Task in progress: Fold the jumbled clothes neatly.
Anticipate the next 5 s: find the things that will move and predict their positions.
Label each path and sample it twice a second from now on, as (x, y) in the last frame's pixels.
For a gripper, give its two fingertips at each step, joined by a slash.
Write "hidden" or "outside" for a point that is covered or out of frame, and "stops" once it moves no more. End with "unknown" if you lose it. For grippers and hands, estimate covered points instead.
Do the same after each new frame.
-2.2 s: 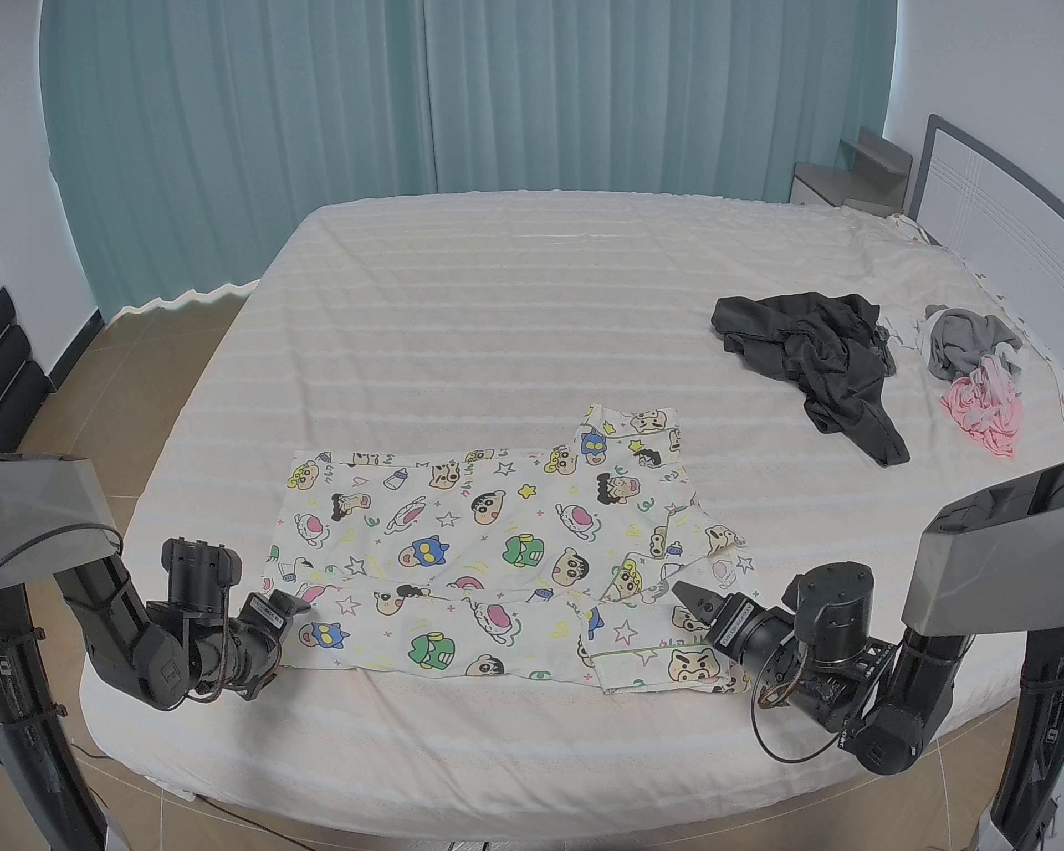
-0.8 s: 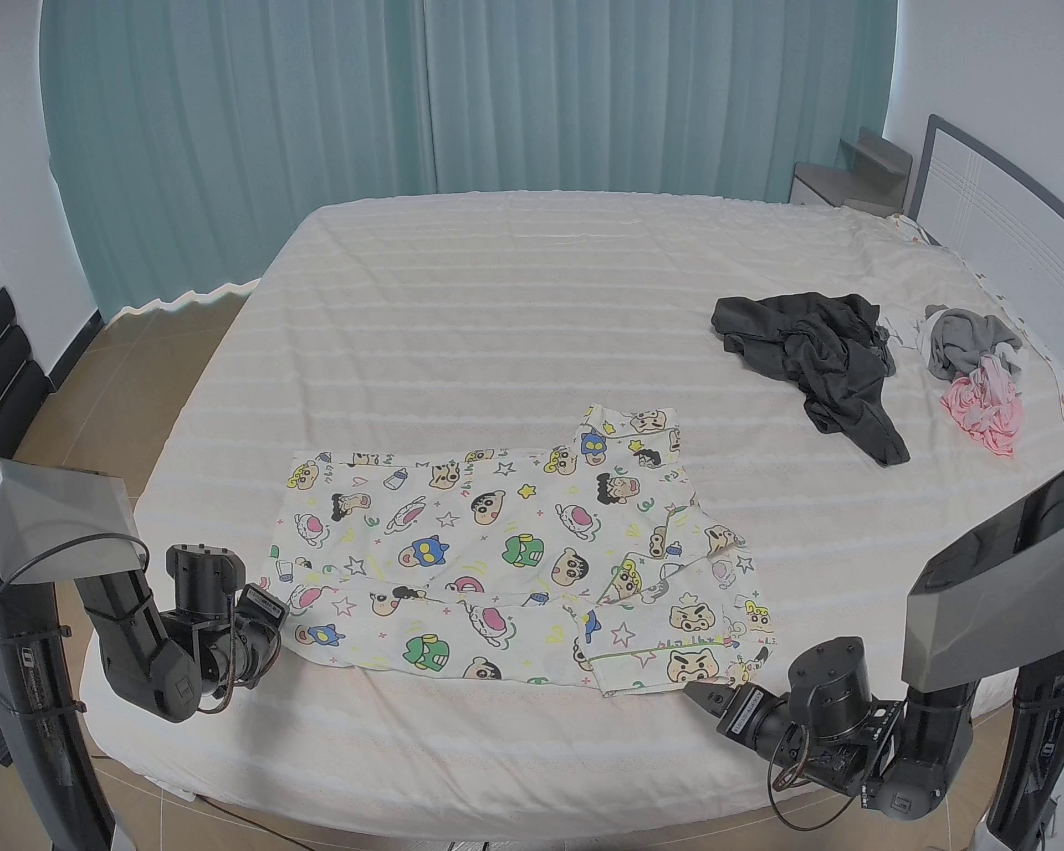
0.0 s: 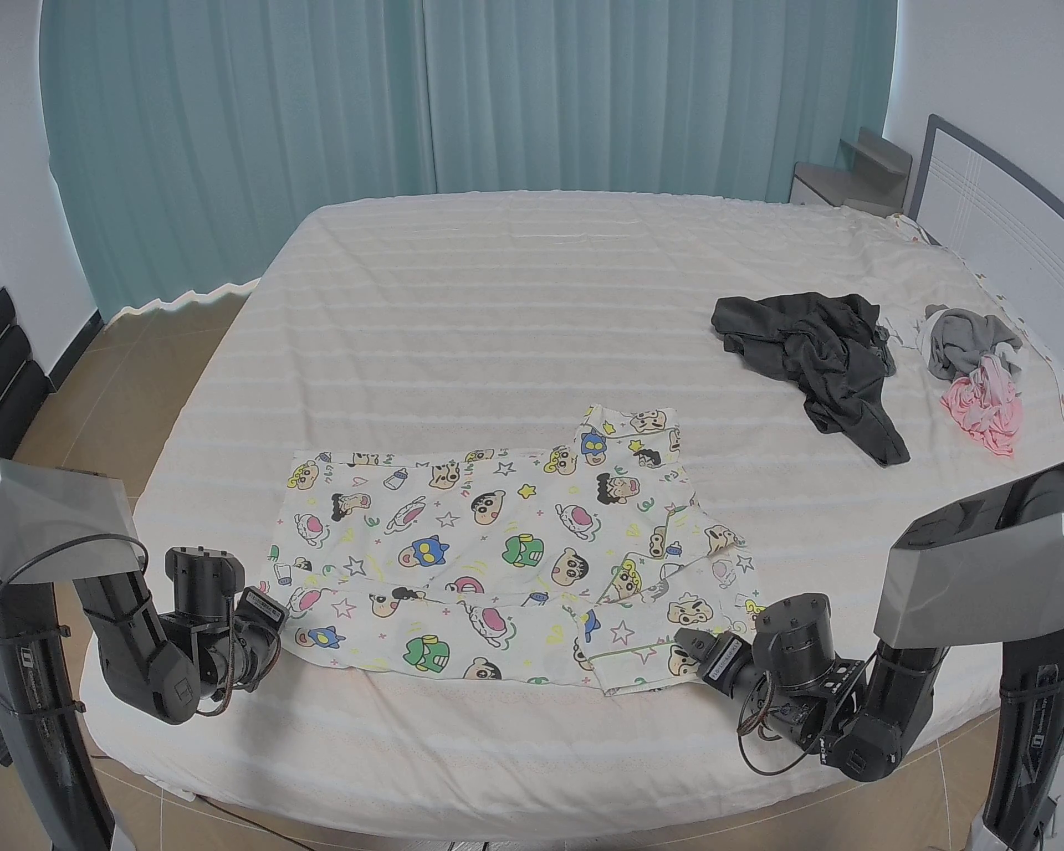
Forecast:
white cartoon-print pajama shirt: (514, 563) (514, 567) (512, 573) (510, 590) (509, 598) (508, 601) (507, 617) (505, 644) (504, 665) stops
robot's left gripper: (275, 624)/(276, 621) (275, 629)/(276, 627) (271, 648)/(272, 645) (266, 675)/(268, 672) (256, 697)/(273, 671) (230, 685)/(264, 622) (214, 636)/(249, 574) (203, 577)/(251, 538) (244, 547)/(296, 530) (262, 554)/(312, 542) (291, 555)/(293, 555)
robot's right gripper: (682, 625)/(737, 664) (703, 644)/(707, 646) (715, 646)/(719, 648) (724, 669)/(727, 671) (713, 682)/(731, 691) (723, 655)/(781, 685) (766, 588)/(821, 620) (756, 564)/(812, 599) (742, 556)/(798, 590) (734, 556)/(793, 587) (706, 522)/(765, 553)

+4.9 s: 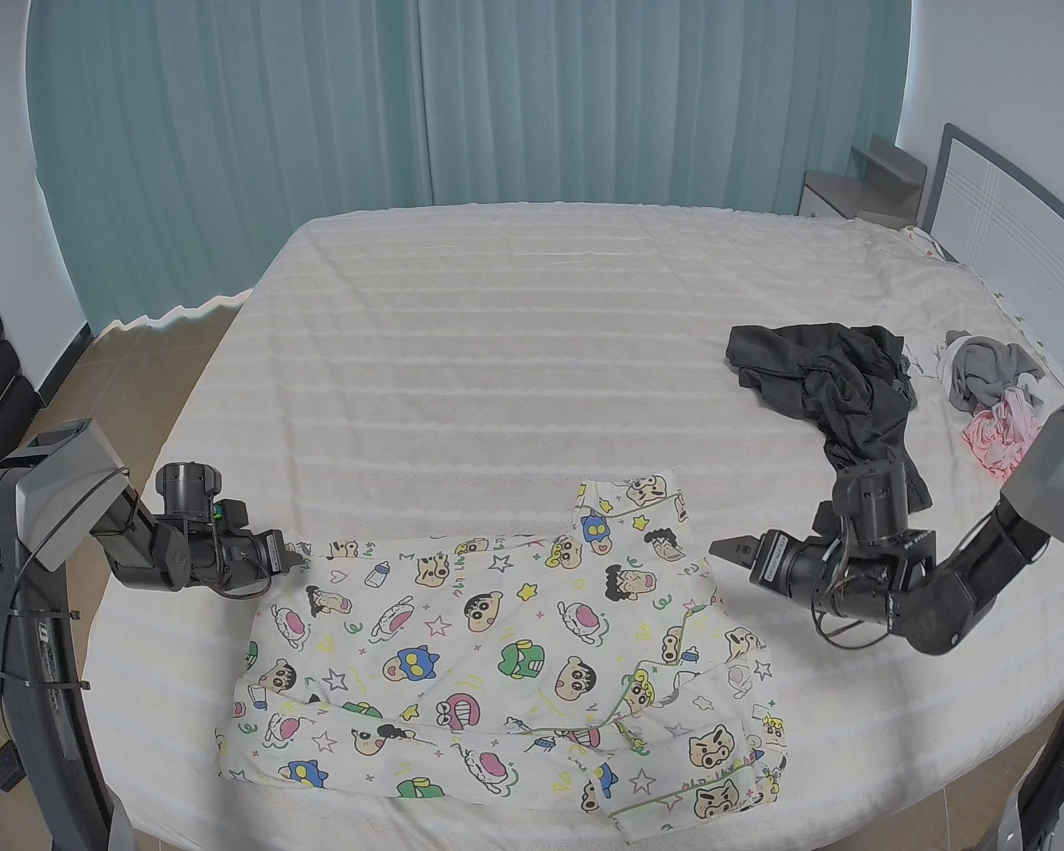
white cartoon-print pajama shirt: (504, 665) (504, 663) (504, 663) (504, 663) (504, 661) (504, 658) (504, 660) (505, 677) (506, 699) (507, 714) (507, 718)
robot's left gripper: (290, 557)/(296, 555) (280, 534)/(282, 533) (282, 527)/(284, 526) (290, 529)/(292, 528) (283, 525)/(286, 524) (271, 508)/(274, 508) (265, 517)/(268, 516) (258, 551)/(261, 550) (248, 596)/(251, 595) (251, 632)/(253, 632) (257, 659)/(261, 658)
robot's right gripper: (713, 540)/(772, 569) (669, 502)/(723, 534) (643, 506)/(693, 537) (640, 518)/(658, 528) (660, 498)/(662, 499) (678, 482)/(680, 483) (690, 500)/(692, 501) (712, 543)/(714, 543) (735, 616)/(737, 616) (735, 687)/(737, 686) (734, 711)/(738, 710)

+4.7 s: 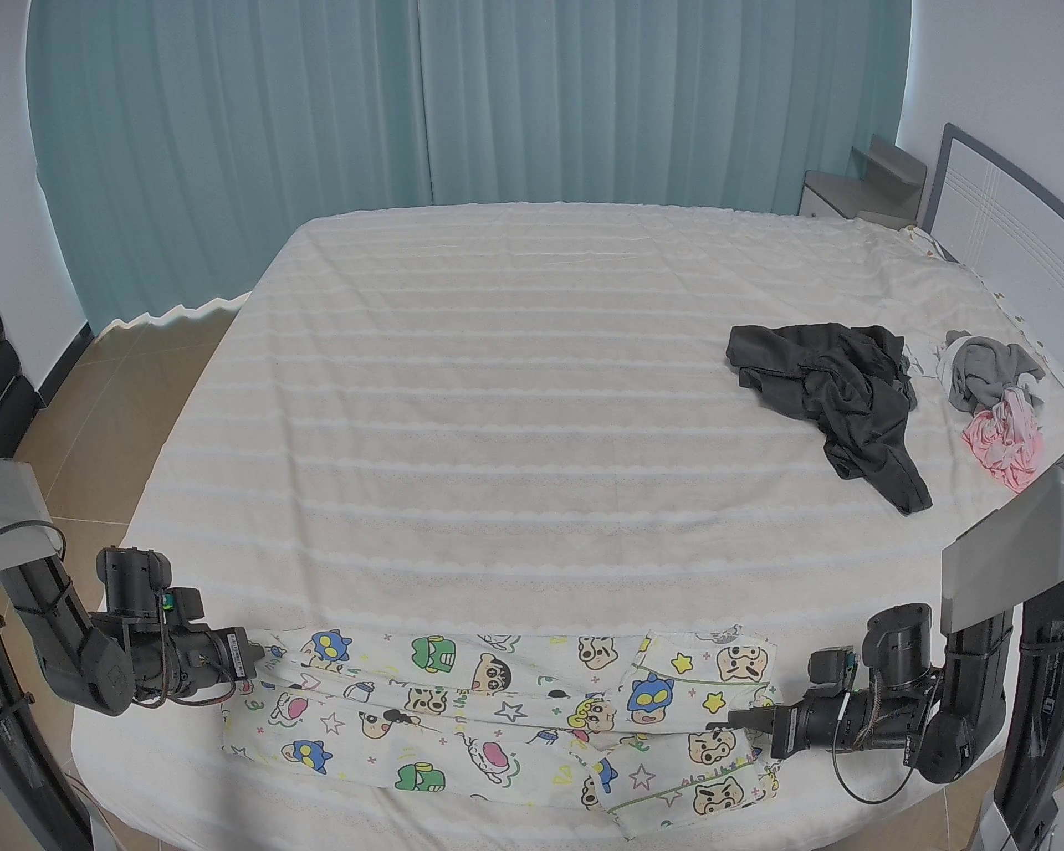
robot's left gripper: (254, 648)/(256, 647) (243, 667)/(280, 662) (218, 649)/(266, 622) (175, 592)/(200, 534) (166, 586)/(190, 528) (169, 590)/(193, 531) (171, 592)/(195, 533) (175, 596)/(200, 537) (180, 601)/(205, 543) (185, 604)/(211, 545) (193, 607)/(217, 546)
robot's right gripper: (733, 707)/(735, 706) (719, 713)/(753, 702) (743, 675)/(794, 667) (742, 628)/(805, 624) (703, 625)/(773, 613) (743, 645)/(746, 644) (724, 617)/(727, 616) (712, 596)/(716, 595) (678, 605)/(746, 588) (640, 591)/(718, 589) (646, 641)/(714, 652)

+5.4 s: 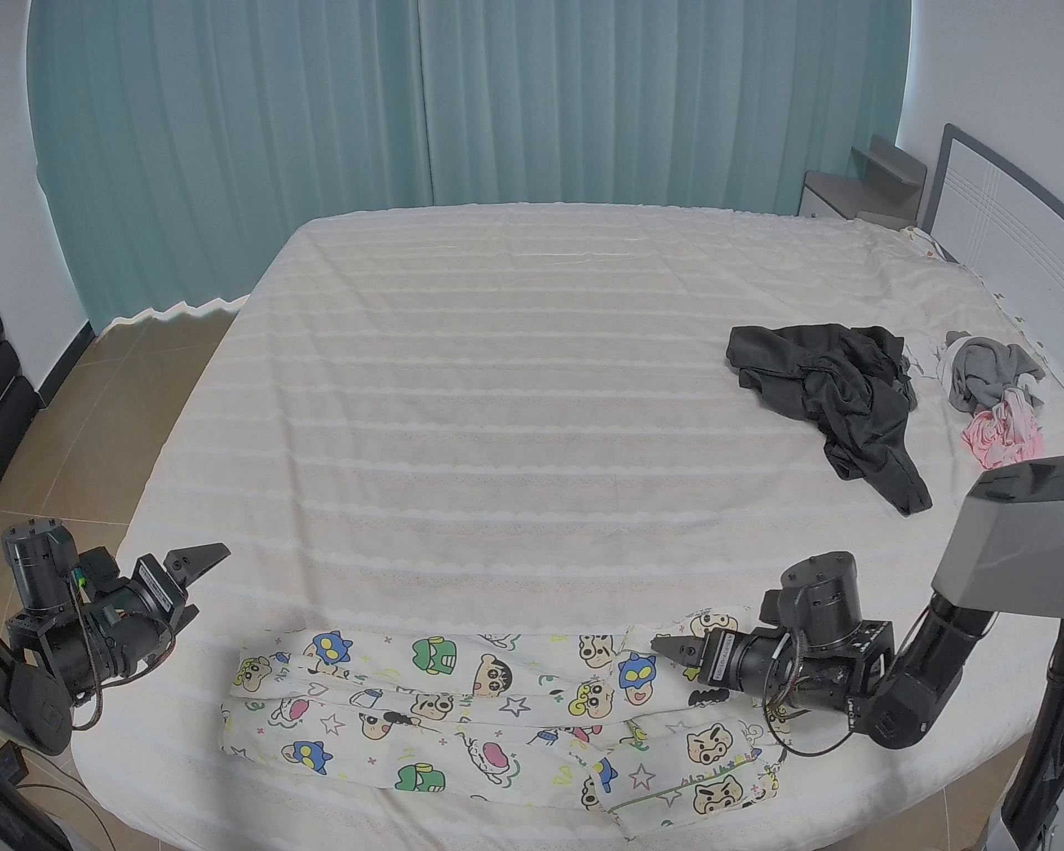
robot's left gripper: (191, 606)/(219, 549) (226, 640)/(270, 594) (249, 635)/(294, 591) (238, 657)/(285, 617) (263, 640)/(265, 638) (249, 623)/(252, 621) (224, 633)/(266, 597) (197, 645)/(244, 615) (178, 620)/(222, 585) (206, 646)/(254, 628) (235, 665)/(289, 664)
robot's right gripper: (655, 634)/(721, 650) (695, 622)/(747, 648) (705, 638)/(753, 662) (702, 643)/(750, 666) (697, 653)/(746, 674) (696, 656)/(746, 677) (696, 657)/(746, 678) stops

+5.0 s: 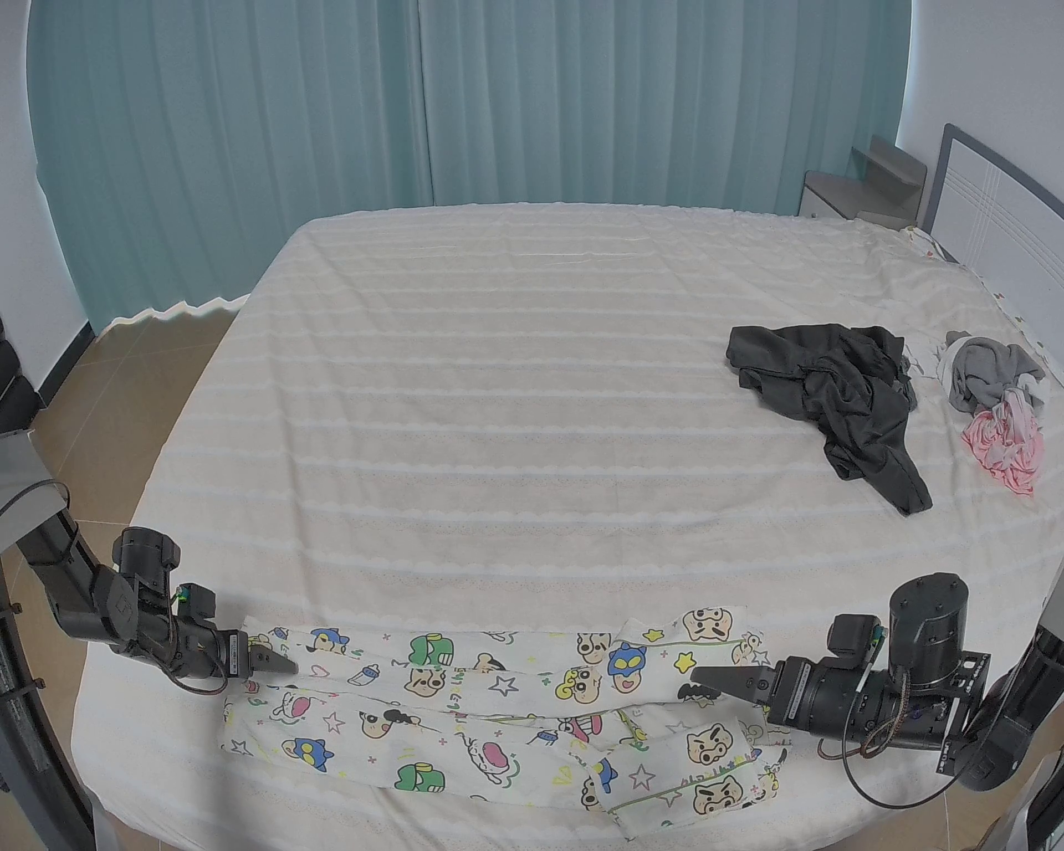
white cartoon-print pajama shirt: (505, 713) (505, 713) (504, 713) (457, 707) (410, 701) (363, 691) (393, 691) (445, 698) (470, 706) stops
robot's left gripper: (235, 665)/(289, 664) (244, 667)/(296, 667) (262, 672)/(265, 672) (224, 656)/(228, 656) (157, 632)/(160, 630) (106, 602)/(108, 600) (209, 579)/(213, 577) (400, 577)/(406, 574) (514, 618)/(523, 614) (488, 641)/(581, 596) (370, 650)/(446, 597)
robot's right gripper: (696, 665)/(747, 684) (696, 667)/(747, 686) (695, 662)/(744, 681) (698, 652)/(743, 671) (701, 653)/(745, 672) (713, 635)/(754, 657) (728, 624)/(763, 648) (735, 617)/(768, 642) (735, 616)/(768, 641) (734, 617)/(768, 642) (722, 637)/(757, 657)

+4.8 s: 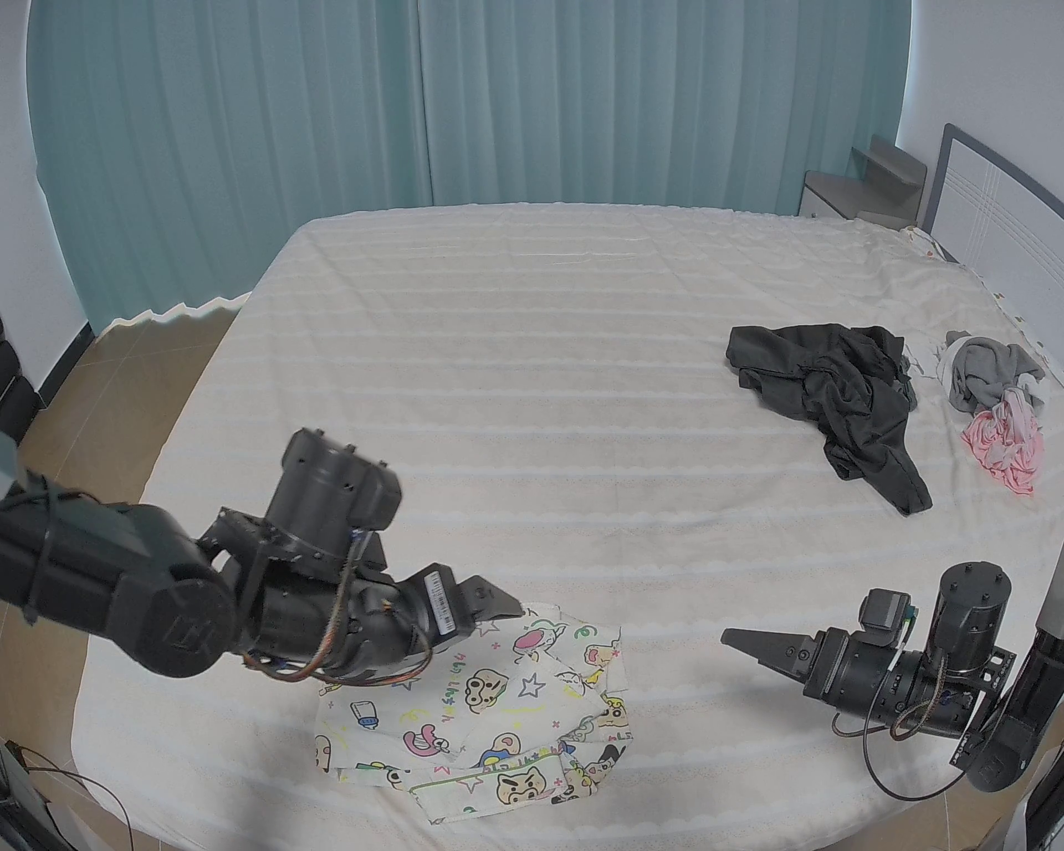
white cartoon-print pajama shirt: (474, 705) (479, 705) (484, 706) (498, 696) (512, 676) (524, 673) (567, 677) (610, 681) (627, 683) stops
robot's left gripper: (424, 653)/(513, 606) (329, 669)/(391, 610) (318, 675)/(373, 615) (319, 683)/(374, 624) (319, 679)/(372, 619) stops
robot's right gripper: (729, 626)/(763, 649) (716, 646)/(752, 665) (695, 673)/(736, 687) (690, 679)/(732, 693) (688, 683)/(732, 694) (660, 671)/(720, 680) (642, 648)/(726, 649) (643, 618)/(735, 603) (663, 673)/(750, 651) (726, 720)/(812, 690) (744, 715)/(832, 693)

